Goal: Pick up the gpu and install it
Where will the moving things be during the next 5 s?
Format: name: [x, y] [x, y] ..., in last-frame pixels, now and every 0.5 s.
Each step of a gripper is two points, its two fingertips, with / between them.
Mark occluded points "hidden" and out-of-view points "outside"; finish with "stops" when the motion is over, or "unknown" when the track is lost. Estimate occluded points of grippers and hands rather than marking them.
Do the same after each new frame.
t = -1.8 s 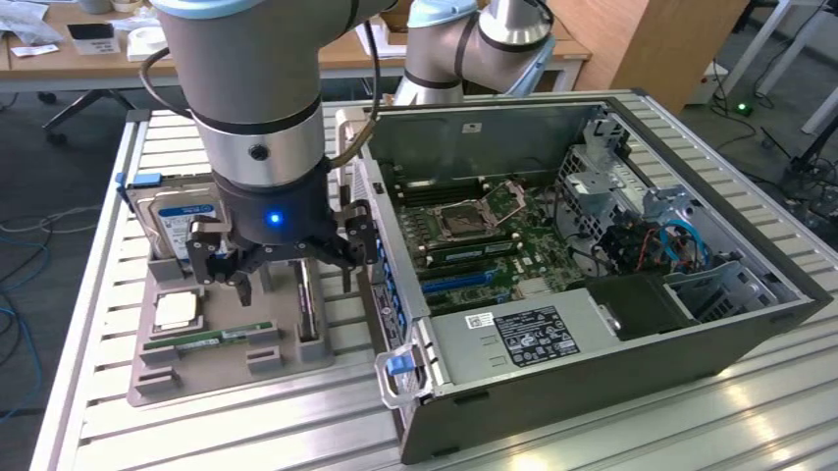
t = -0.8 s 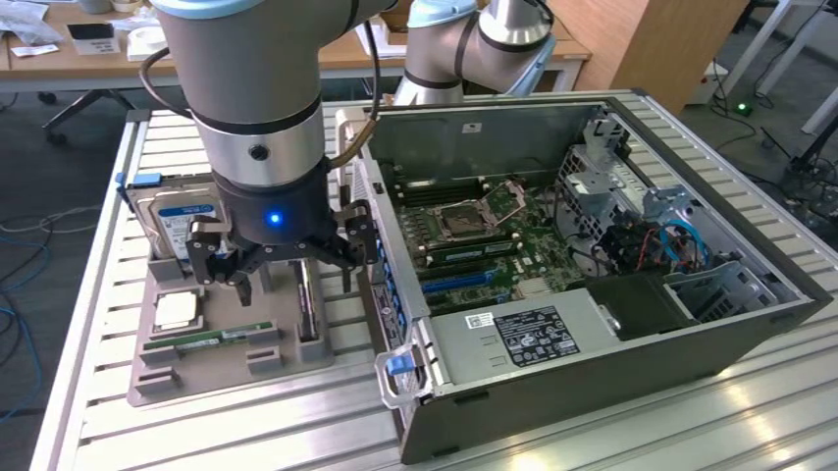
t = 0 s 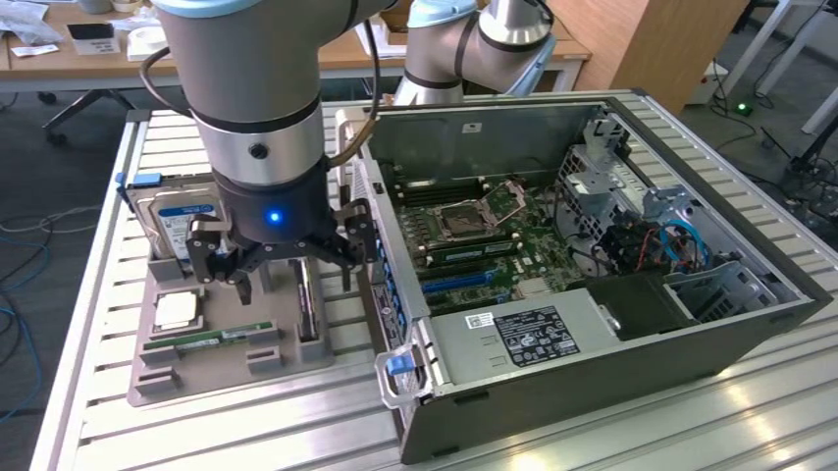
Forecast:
gripper: [343, 288]/[254, 299] [342, 283]/[254, 294] [340, 275]/[253, 286] [339, 267]/[253, 277] [337, 259]/[253, 269] [336, 256]/[253, 265] [336, 255]/[252, 265] [335, 256]/[254, 265] [326, 261]/[265, 267] stops

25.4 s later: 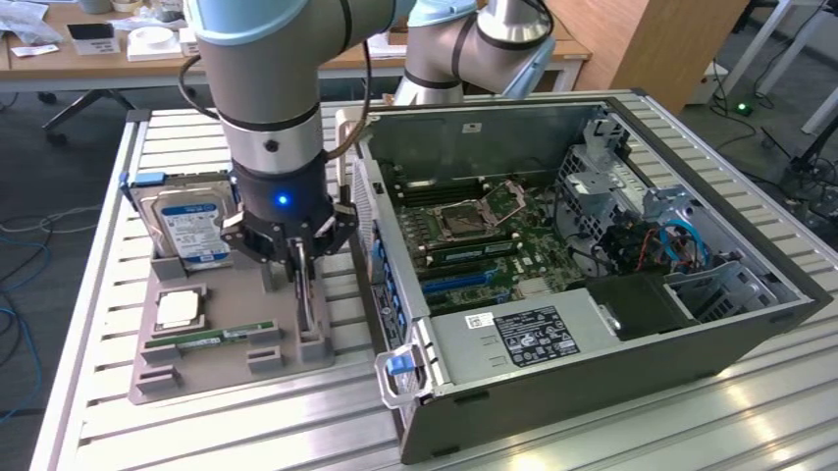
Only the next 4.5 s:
slim graphics card: [302, 276] [301, 268] [299, 259] [298, 250] [296, 241] [295, 229] [293, 217] [291, 206] [290, 194] [288, 184]
gripper: [311, 276]/[296, 278] [310, 268]/[294, 269] [309, 258]/[293, 260] [308, 250]/[291, 252] [306, 241]/[290, 243] [305, 232]/[288, 233] [303, 219]/[286, 221] [302, 207]/[284, 208] [301, 197]/[282, 198] [299, 187]/[280, 189]

